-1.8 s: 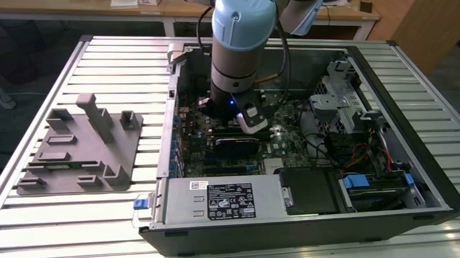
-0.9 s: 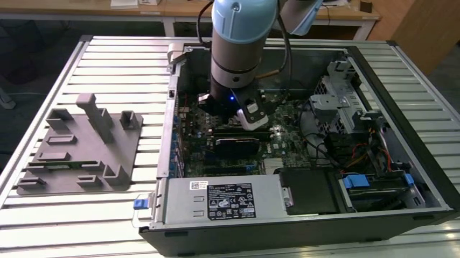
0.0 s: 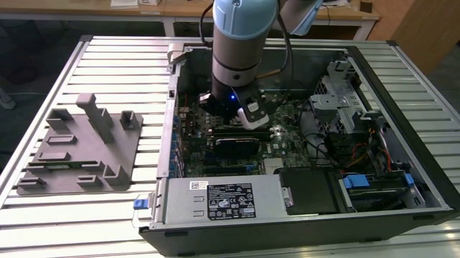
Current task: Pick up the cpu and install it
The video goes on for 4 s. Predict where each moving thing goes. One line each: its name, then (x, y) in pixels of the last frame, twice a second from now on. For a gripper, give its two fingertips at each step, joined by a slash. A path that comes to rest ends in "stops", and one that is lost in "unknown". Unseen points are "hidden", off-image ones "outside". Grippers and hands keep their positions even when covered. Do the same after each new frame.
gripper: (226, 121)/(226, 121) (229, 121)/(229, 121) (230, 120)/(230, 120) (232, 118)/(231, 118) (233, 118)/(233, 118) (236, 117)/(235, 117) (238, 116)/(238, 116) (241, 114)/(240, 114) (242, 113)/(242, 113)

